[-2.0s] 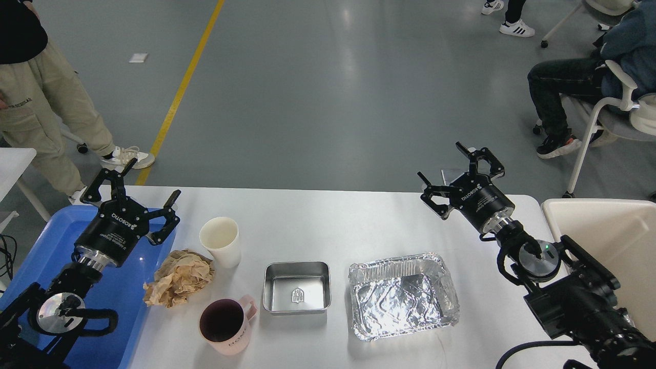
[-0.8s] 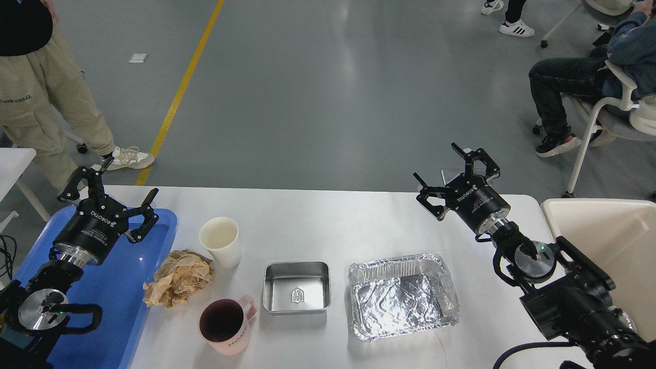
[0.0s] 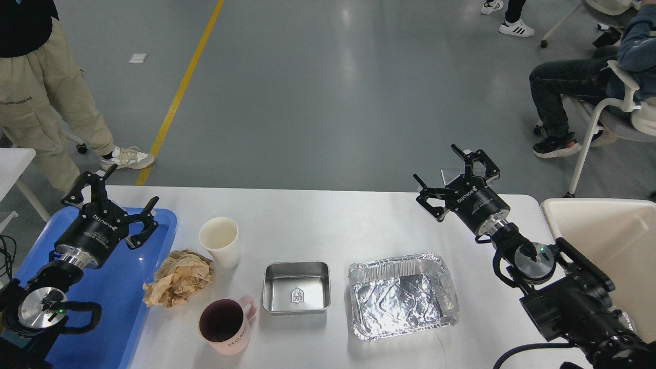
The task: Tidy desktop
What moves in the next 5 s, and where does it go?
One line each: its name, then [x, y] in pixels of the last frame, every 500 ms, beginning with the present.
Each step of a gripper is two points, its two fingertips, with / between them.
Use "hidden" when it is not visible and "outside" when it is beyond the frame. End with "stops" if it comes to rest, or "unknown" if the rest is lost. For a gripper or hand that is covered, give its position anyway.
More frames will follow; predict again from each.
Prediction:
robot's left gripper: [122, 167]/[157, 197] [118, 195]/[140, 232] outside outside outside outside [60, 178]/[27, 198] [161, 233]/[129, 226] [186, 283]/[163, 255] [208, 310]/[191, 275] [225, 322]/[211, 286]
robot's right gripper: [447, 144]/[413, 171] [442, 145]/[408, 173] [438, 146]/[404, 174] [437, 146]/[404, 173] [437, 146]/[403, 174] [428, 150]/[394, 177] stops

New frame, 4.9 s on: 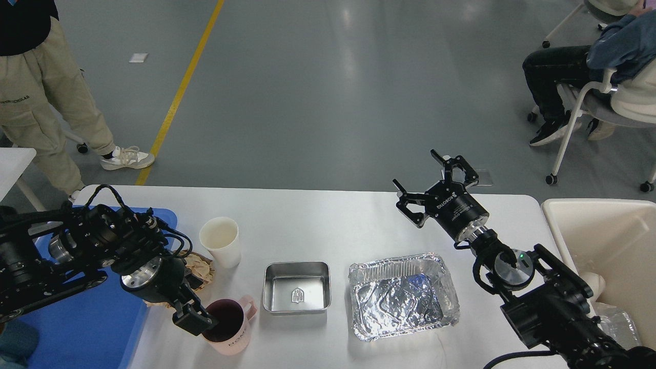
pink mug: [228, 325] [228, 325] [228, 325] [225, 335] [222, 341] [238, 289] [186, 261] [85, 247] [39, 290] [41, 317] [65, 323]
robot's left gripper: [221, 320]/[206, 285] [226, 324]/[213, 289] [226, 322]/[218, 299] [219, 316]/[217, 311] [217, 316]/[217, 316] [232, 265]/[231, 263] [175, 235]/[174, 234] [66, 228]/[64, 227] outside [28, 298]/[26, 296] [46, 321]/[44, 318]

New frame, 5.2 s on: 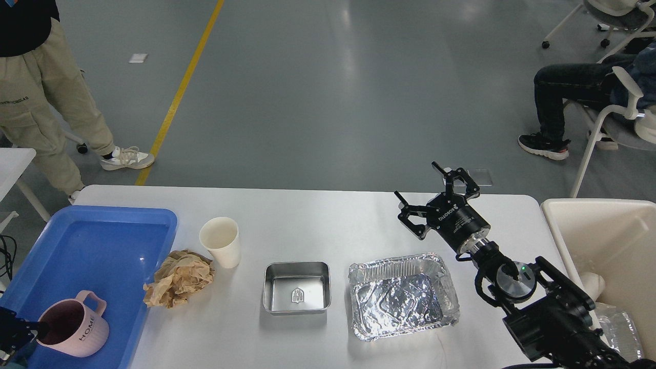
robot's left gripper: [51, 329]/[46, 323] [72, 272]/[38, 258] [114, 207]/[82, 224] [91, 216]/[71, 253] [23, 188]/[22, 237] [15, 200]/[12, 248] [49, 212]/[21, 246] [121, 182]/[86, 193] [198, 215]/[165, 207] [237, 245]/[210, 221] [277, 277]/[262, 241]

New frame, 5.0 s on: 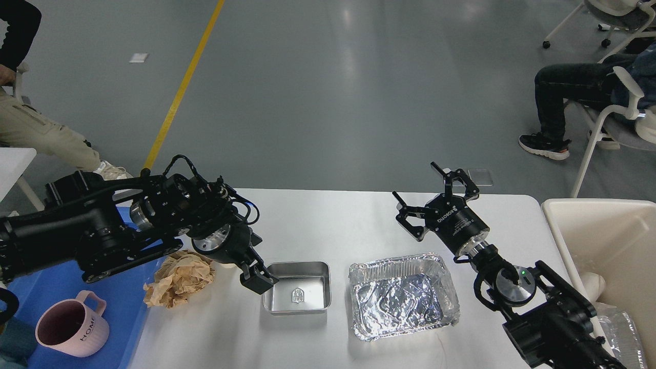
small stainless steel tray: [297, 288] [297, 288] [297, 288] [297, 288] [297, 287] [302, 277] [331, 234] [289, 187] [119, 151] [39, 187] [66, 227]
robot's left gripper: [277, 277]/[261, 241] [300, 319]/[293, 277] [298, 326]/[294, 286] [299, 323]/[297, 295] [292, 314]/[292, 310] [293, 308]/[293, 308] [337, 250]/[337, 250] [263, 202]/[263, 200] [96, 174]/[95, 173] [32, 207]/[31, 206] [81, 254]/[79, 254]

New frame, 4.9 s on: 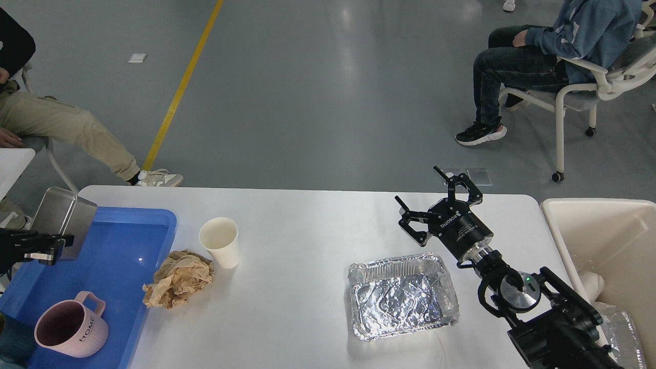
small stainless steel tray: [64, 223] [77, 244] [89, 261] stops
robot's left gripper: [73, 238]/[71, 238] [96, 269]/[93, 269] [107, 253]/[74, 251] [114, 167]/[94, 187] [46, 140]/[62, 173] [37, 152]/[74, 182] [49, 154]/[87, 182] [48, 157]/[85, 186] [57, 152]/[93, 181] [98, 149]/[132, 177] [101, 149]/[135, 178]
robot's right gripper: [430, 165]/[395, 192] [423, 169]/[389, 196] [425, 170]/[390, 197] [424, 172]/[390, 199] [422, 174]/[388, 201] [422, 175]/[388, 201] [437, 165]/[399, 186] [480, 145]/[439, 171] [489, 169]/[464, 209] [563, 196]/[563, 244] [609, 201]/[622, 251]

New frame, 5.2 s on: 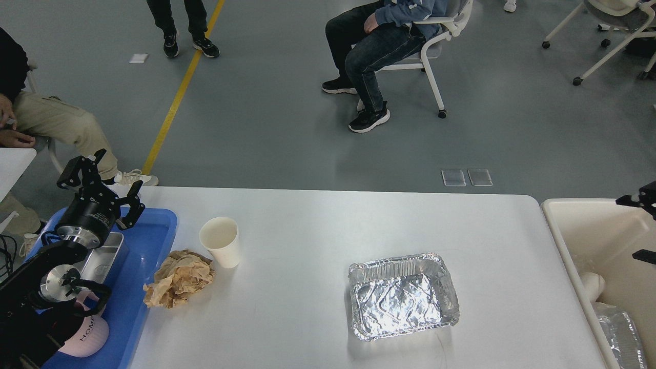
aluminium foil tray: [404, 296] [404, 296] [404, 296] [404, 296] [404, 296] [404, 296] [404, 296] [394, 296] [388, 296] [382, 295] [376, 293]
robot's left gripper: [106, 151]/[139, 180] [107, 155]/[140, 183] [104, 158]/[137, 186] [90, 167]/[123, 195] [77, 173]/[111, 202] [78, 173]/[112, 201] [78, 172]/[113, 200] [78, 172]/[113, 200] [77, 171]/[112, 199] stops
robot's right gripper: [616, 198]/[631, 247] [600, 172]/[616, 216] [528, 191]/[547, 218] [455, 256]/[477, 274] [443, 265]/[468, 280] [430, 274]/[455, 289] [419, 283]/[443, 299] [405, 283]/[429, 298] [400, 303]/[422, 312] [405, 314]/[405, 314] [418, 294]/[418, 294]

